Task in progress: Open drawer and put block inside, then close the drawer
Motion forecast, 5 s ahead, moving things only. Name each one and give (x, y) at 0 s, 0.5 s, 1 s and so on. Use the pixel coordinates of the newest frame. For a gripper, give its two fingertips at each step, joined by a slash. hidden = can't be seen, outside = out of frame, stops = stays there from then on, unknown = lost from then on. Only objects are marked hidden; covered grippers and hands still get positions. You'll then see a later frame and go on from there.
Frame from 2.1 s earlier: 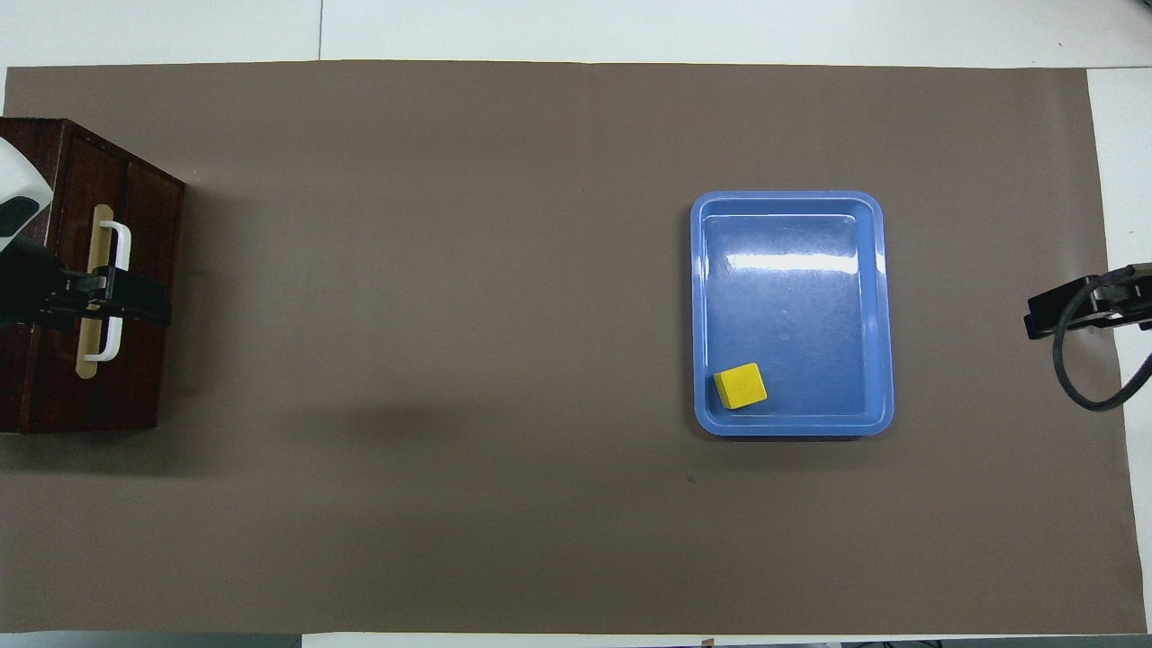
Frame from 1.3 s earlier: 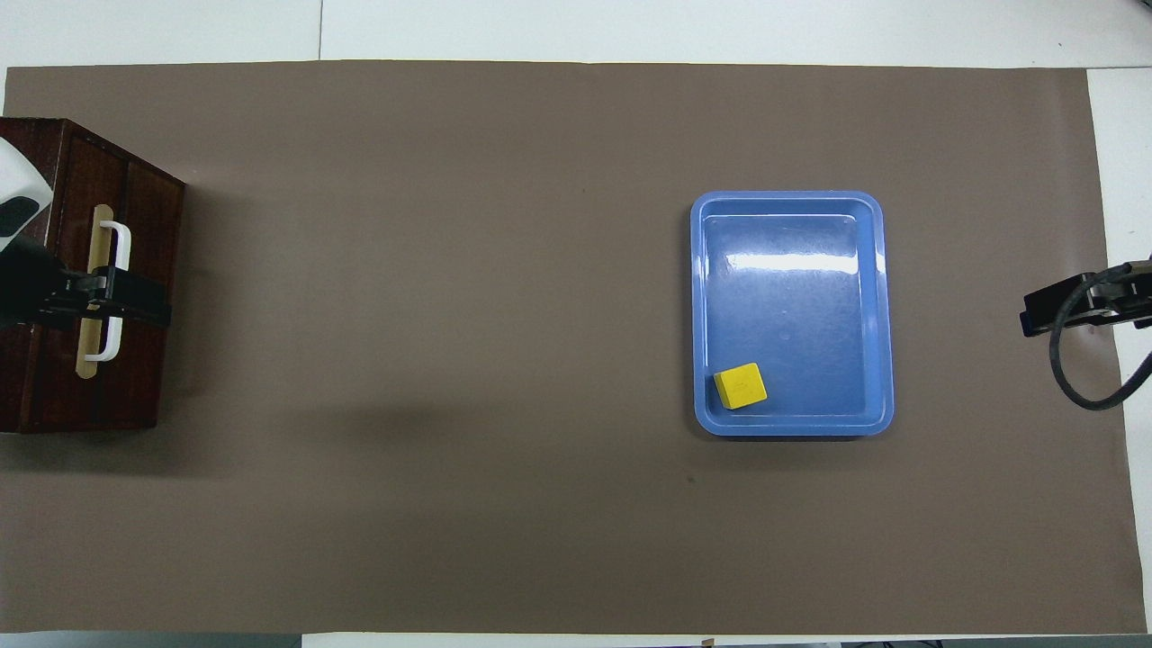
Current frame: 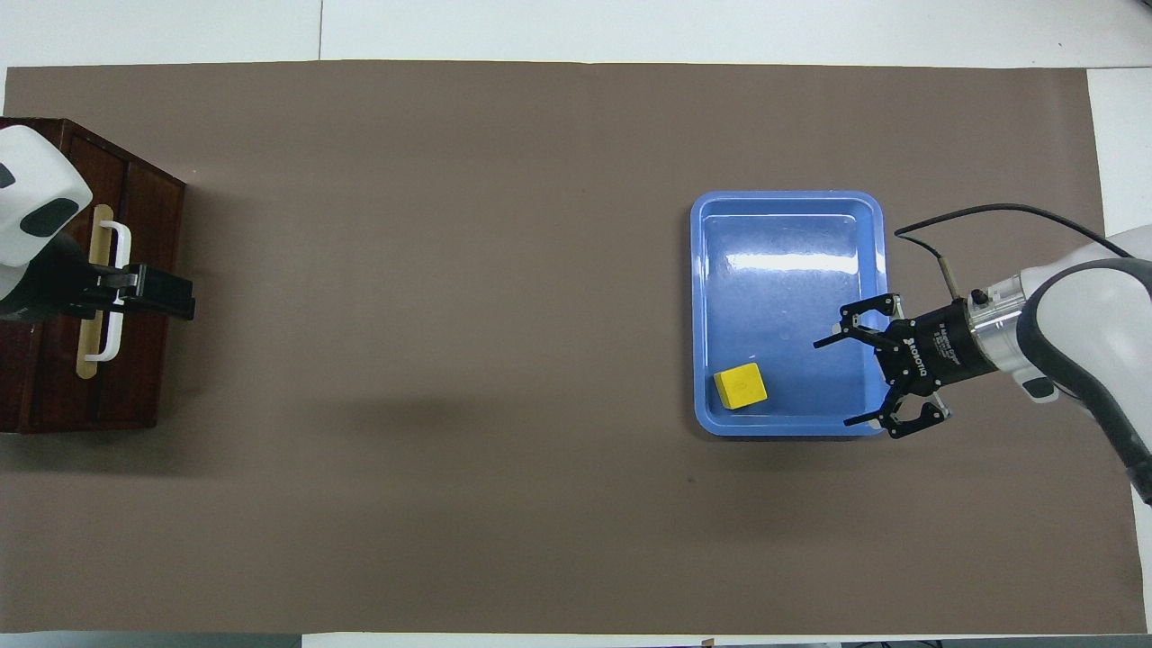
yellow block: (740, 385) (740, 385) (740, 385) (740, 385) (740, 385) (740, 385) (738, 381) (737, 370) (740, 332) (720, 281) (647, 270)
wooden drawer with white handle: (40, 284) (40, 284) (40, 284) (40, 284) (43, 284) (74, 284) (104, 285) (122, 286) stops
robot's left gripper: (181, 306)/(86, 306) (174, 273)/(76, 268) (182, 254)/(94, 245) (177, 272)/(92, 261) (196, 278)/(114, 265) (240, 278)/(160, 262) (279, 288)/(203, 268) (289, 292)/(213, 272) (294, 272)/(211, 258) (347, 247)/(265, 267) (415, 231)/(374, 305)
robot's right gripper: (843, 418)/(814, 348) (794, 409)/(773, 345) (774, 398)/(752, 335) (765, 399)/(742, 336) (759, 405)/(734, 344) (759, 407)/(735, 347) (759, 406)/(735, 347) (750, 388)/(737, 352) (756, 343)/(745, 304) (733, 300)/(726, 252) (661, 290)/(660, 240)

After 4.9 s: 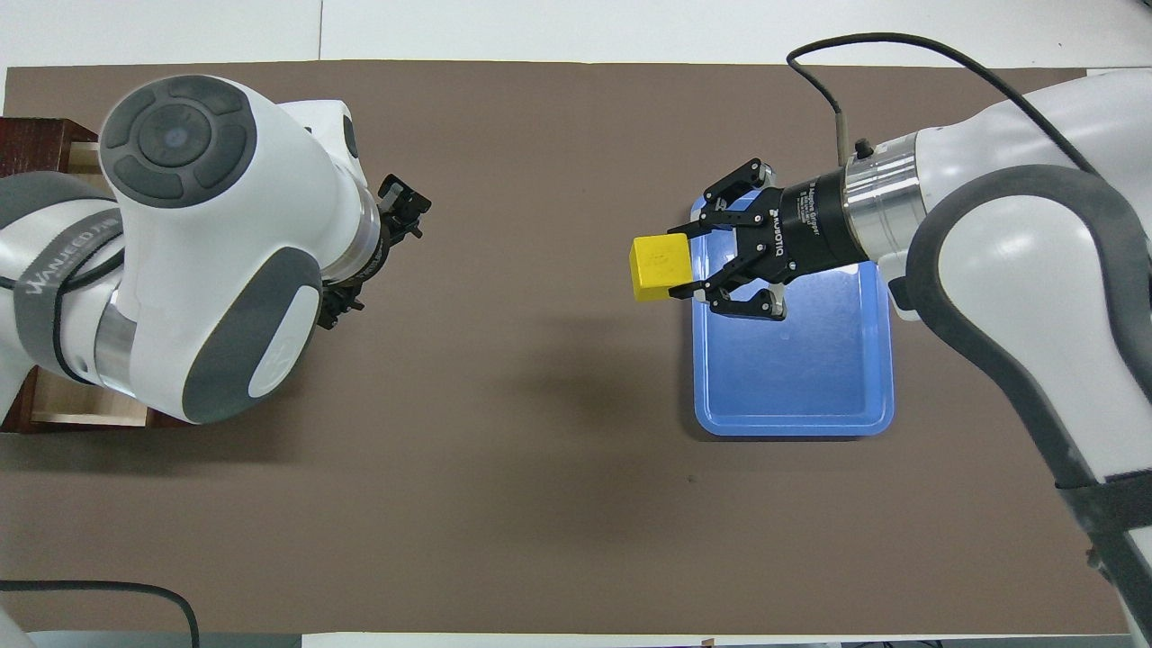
yellow block: (661, 266) (603, 281) (561, 284) (543, 289) (534, 295) (531, 298) (531, 297) (531, 297) (531, 297) (486, 274) (305, 239)
robot's left gripper: (407, 230)/(352, 295) (423, 228)/(410, 312) (461, 228)/(459, 311) (475, 249)/(476, 334) (505, 256)/(508, 342) (516, 258)/(519, 339) (511, 267)/(514, 335) (510, 275)/(513, 325) (510, 273)/(513, 324) (479, 255)/(476, 305) (287, 214)/(274, 261)
robot's right gripper: (673, 290)/(671, 239) (614, 308)/(611, 257) (576, 309)/(575, 257) (559, 311)/(557, 259) (549, 319)/(547, 266) (543, 323)/(541, 271) (544, 323)/(542, 270) (544, 321)/(543, 269) (552, 326)/(557, 237) (695, 286)/(685, 197) (877, 315)/(809, 257)

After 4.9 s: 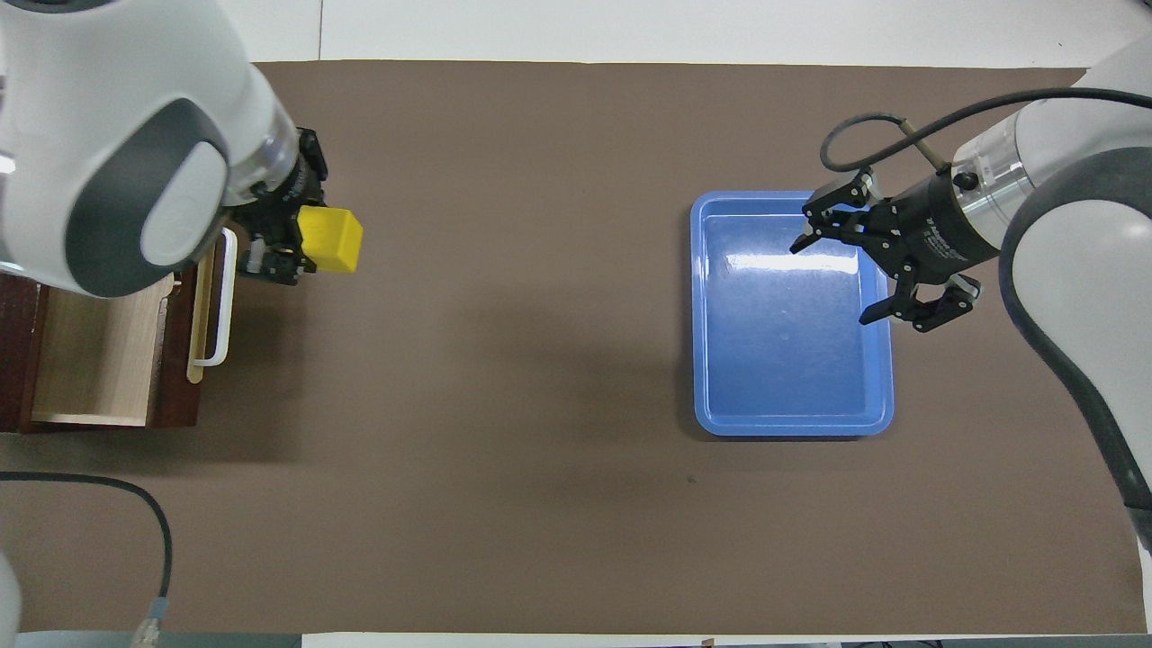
yellow block: (329, 239) (101, 237) (101, 258) (127, 273) (141, 281) (142, 283) (142, 283) (142, 283) (142, 283) (139, 284) hidden
wooden drawer with white handle: (126, 284) (126, 284) (126, 284) (126, 284) (126, 284) (126, 284) (126, 284) (126, 284) (126, 284) (121, 288) (68, 286)
robot's left gripper: (314, 216)/(301, 263) (90, 211)/(75, 260) (91, 234)/(80, 279) (120, 252)/(115, 295) (132, 264)/(128, 306) (133, 259)/(128, 310) (106, 223)/(96, 302) (227, 231)/(208, 310) (228, 250)/(212, 324) (191, 249)/(174, 323) (119, 244)/(101, 318)
robot's right gripper: (863, 313)/(799, 250) (1002, 325)/(909, 297) (1109, 297)/(1006, 312) (1134, 282)/(1027, 302) (1095, 300)/(994, 305) stops

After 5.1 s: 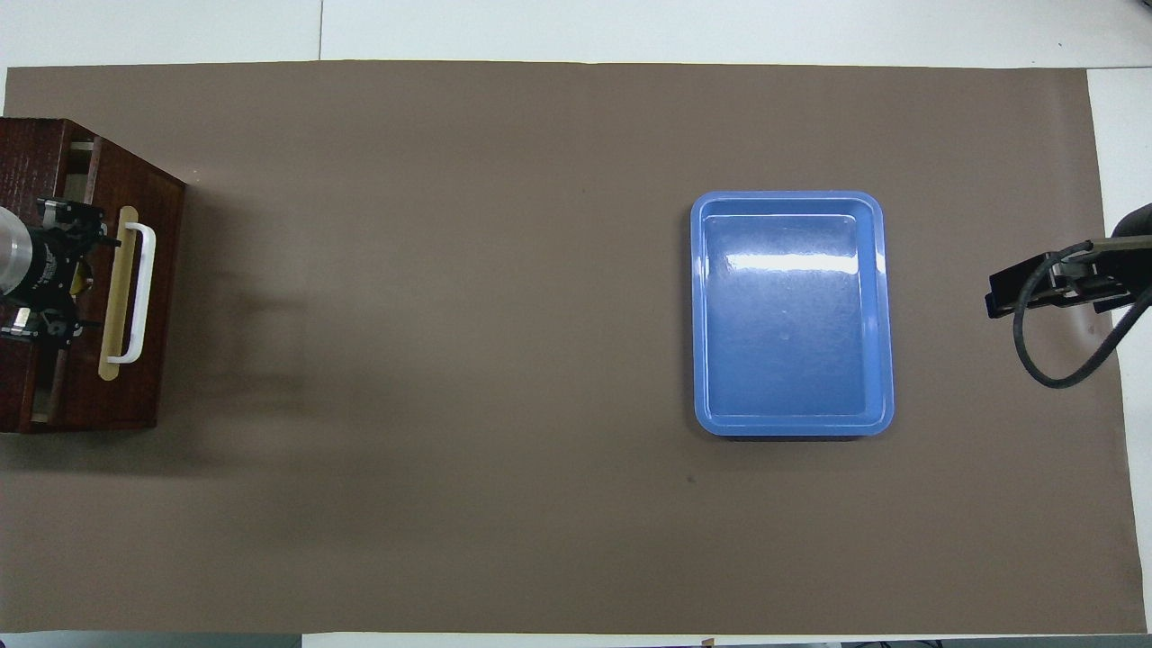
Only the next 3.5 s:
robot's left gripper: (103, 242)/(85, 317) (73, 244)/(53, 319) (93, 233)/(48, 306) (130, 293)/(41, 322) (163, 299)/(75, 313) (175, 303)/(86, 308) stops

